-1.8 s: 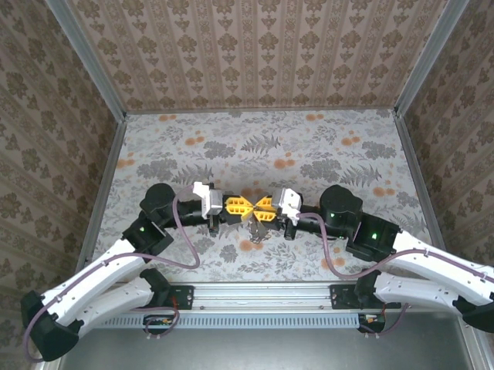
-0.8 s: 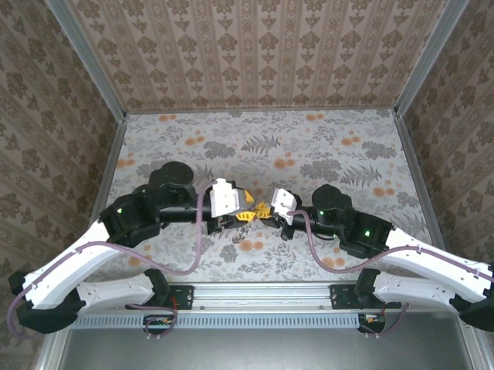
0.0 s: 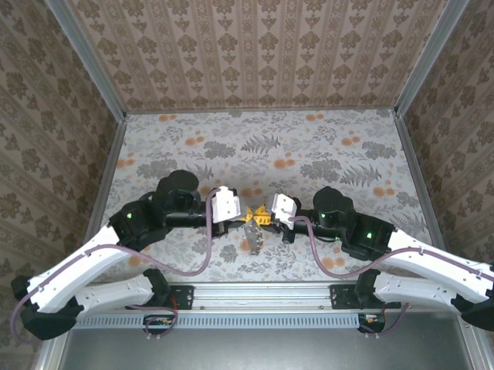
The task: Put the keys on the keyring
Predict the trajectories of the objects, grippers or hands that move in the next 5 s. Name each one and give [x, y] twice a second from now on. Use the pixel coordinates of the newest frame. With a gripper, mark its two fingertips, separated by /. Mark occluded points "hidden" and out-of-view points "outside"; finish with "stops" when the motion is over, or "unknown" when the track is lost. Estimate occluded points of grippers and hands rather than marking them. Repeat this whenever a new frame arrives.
metal keyring plate with small rings: [252, 230] [254, 228] [255, 226] [256, 224] [248, 220] [251, 220] [257, 221] [260, 223] [264, 220] [260, 224] [260, 225]
robot's left gripper: [251, 215]/[251, 215] [254, 215]/[254, 215] [255, 210]/[255, 210] [257, 209]/[257, 209] [259, 206]/[259, 206] [259, 204]/[259, 204] [260, 207]/[260, 207] [260, 209]/[260, 209] [250, 197]/[251, 210] [256, 205]/[256, 215] [256, 212]/[256, 212]
robot's right gripper: [254, 217]/[255, 214] [255, 219]/[255, 214] [256, 217]/[258, 209] [258, 214]/[260, 207] [262, 212]/[263, 208] [258, 209]/[258, 207] [266, 212]/[268, 206] [261, 211]/[261, 210] [262, 211]/[262, 210] [258, 213]/[259, 212] [258, 213]/[258, 212]

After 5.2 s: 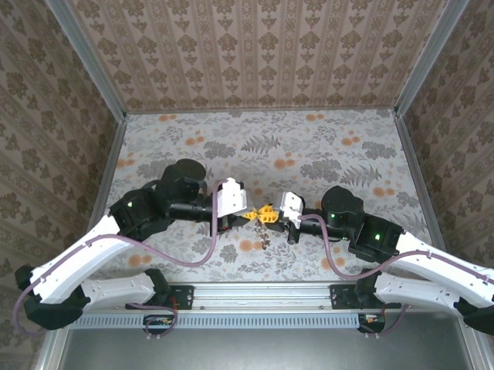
metal keyring plate with small rings: [261, 225] [257, 224] [257, 219] [258, 220] [260, 224] [260, 224] [260, 221] [259, 217] [255, 215] [249, 205] [254, 209]
robot's left gripper: [256, 215]/[256, 215] [259, 212]/[259, 212] [259, 204]/[259, 204] [261, 202]/[261, 206] [255, 204]/[256, 216] [257, 214]/[257, 214] [260, 213]/[260, 213] [260, 204]/[260, 205] [258, 203]/[258, 203] [248, 192]/[248, 192] [247, 207]/[247, 207]
robot's right gripper: [258, 215]/[258, 214] [258, 216]/[259, 211] [259, 210]/[260, 205] [262, 207]/[262, 206] [261, 213]/[261, 212] [260, 214]/[260, 214] [261, 215]/[263, 208] [260, 210]/[262, 203] [259, 209]/[261, 202] [272, 215]/[291, 185] [292, 191]/[319, 176]

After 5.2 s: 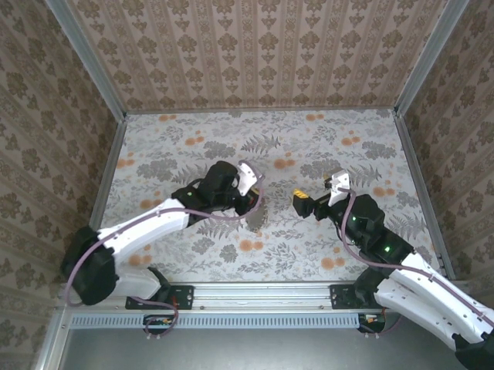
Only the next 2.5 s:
robot's left gripper: [259, 197]/[259, 197] [271, 199]/[271, 199] [261, 190]/[270, 197] [169, 175]/[199, 181] [139, 185]/[168, 180] [144, 183]/[171, 181]
robot's right gripper: [296, 189]/[323, 177] [305, 187]/[334, 178] [311, 184]/[341, 178] [325, 177]/[353, 176] [327, 177]/[354, 175] [331, 172]/[358, 172]

